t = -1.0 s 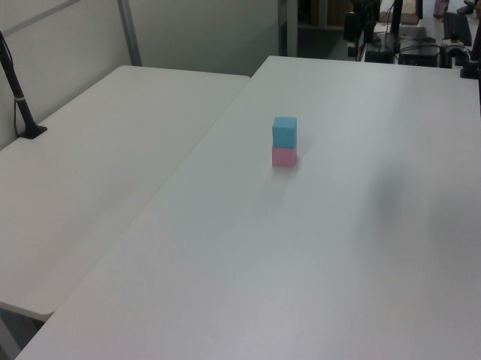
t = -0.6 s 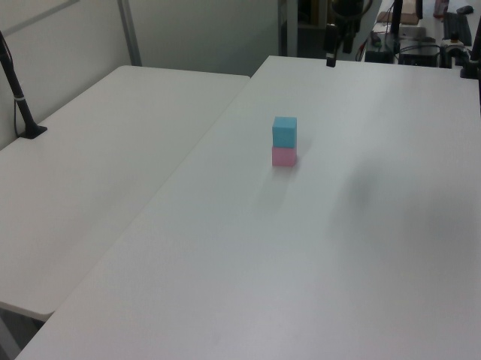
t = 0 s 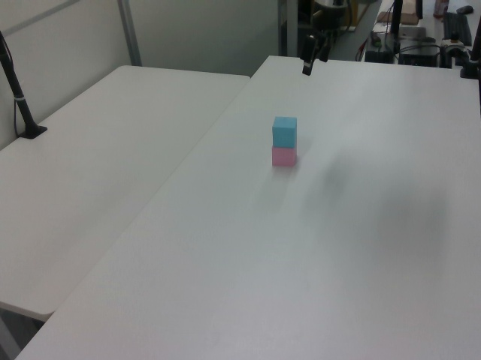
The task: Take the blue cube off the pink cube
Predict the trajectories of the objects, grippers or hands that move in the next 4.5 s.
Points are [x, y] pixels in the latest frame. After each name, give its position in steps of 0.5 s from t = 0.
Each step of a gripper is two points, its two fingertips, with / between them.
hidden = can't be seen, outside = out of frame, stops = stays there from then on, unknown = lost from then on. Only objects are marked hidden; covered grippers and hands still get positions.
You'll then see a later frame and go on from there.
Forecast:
blue cube: [285, 132] [285, 132] [285, 132] [285, 132] [285, 127] [296, 122] [347, 147] [376, 142] [376, 153] [377, 161]
gripper: [323, 61]/[307, 73] [312, 77]/[298, 90] [312, 82]/[298, 95] [302, 100]/[290, 115] [288, 123]/[277, 138] [291, 107]/[284, 116] [343, 144]/[340, 155] [373, 137]/[370, 148] [372, 150]/[368, 161] [373, 137]/[366, 153]

